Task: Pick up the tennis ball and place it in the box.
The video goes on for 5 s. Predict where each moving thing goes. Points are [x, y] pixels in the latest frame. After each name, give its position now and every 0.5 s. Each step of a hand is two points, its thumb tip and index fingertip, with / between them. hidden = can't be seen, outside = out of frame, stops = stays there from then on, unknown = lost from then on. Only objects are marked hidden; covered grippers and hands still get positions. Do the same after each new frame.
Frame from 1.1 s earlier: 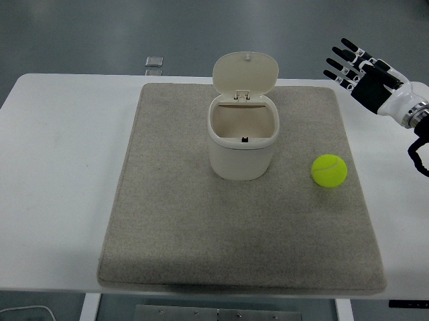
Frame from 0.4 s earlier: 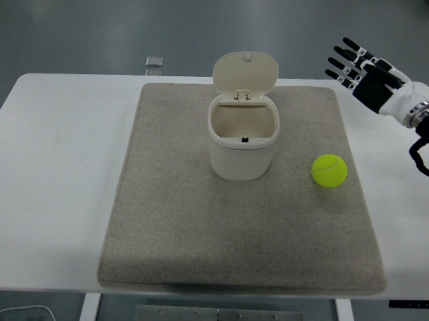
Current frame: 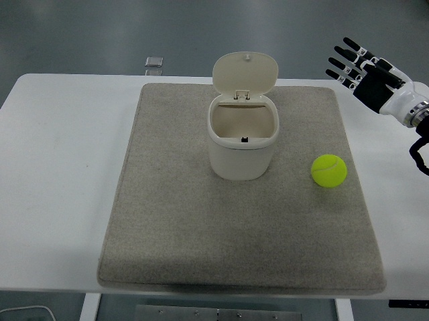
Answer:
yellow tennis ball: [329, 171] [329, 171] [329, 171] [329, 171] [329, 171] [329, 171] [329, 171] [329, 171] [328, 171] [328, 143] [298, 118]
black and white robot hand: [365, 66]/[345, 39] [352, 66]/[341, 43] [328, 69]/[331, 44] [333, 102]/[329, 67] [341, 141]/[327, 100] [339, 169]/[319, 128] [333, 187]/[311, 147] [329, 187]/[308, 149] [327, 186]/[310, 159] [327, 158]/[309, 130] [300, 134]/[279, 103]

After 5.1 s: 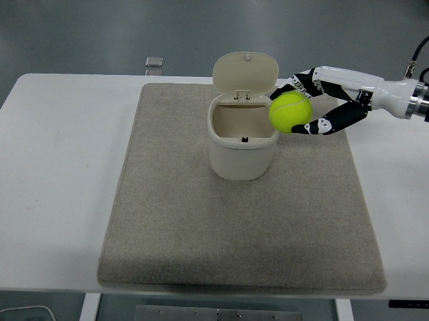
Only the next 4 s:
yellow tennis ball: [290, 112] [265, 103] [256, 108] [252, 124] [250, 136] [251, 141] hidden hidden hidden
black and white robot hand: [292, 129]/[270, 98] [266, 119]/[246, 88] [256, 125]/[237, 91] [260, 133]/[238, 90] [278, 121]/[264, 77] [303, 93]/[308, 60] [318, 82]/[322, 53] [340, 79]/[333, 57] [351, 86]/[333, 64]

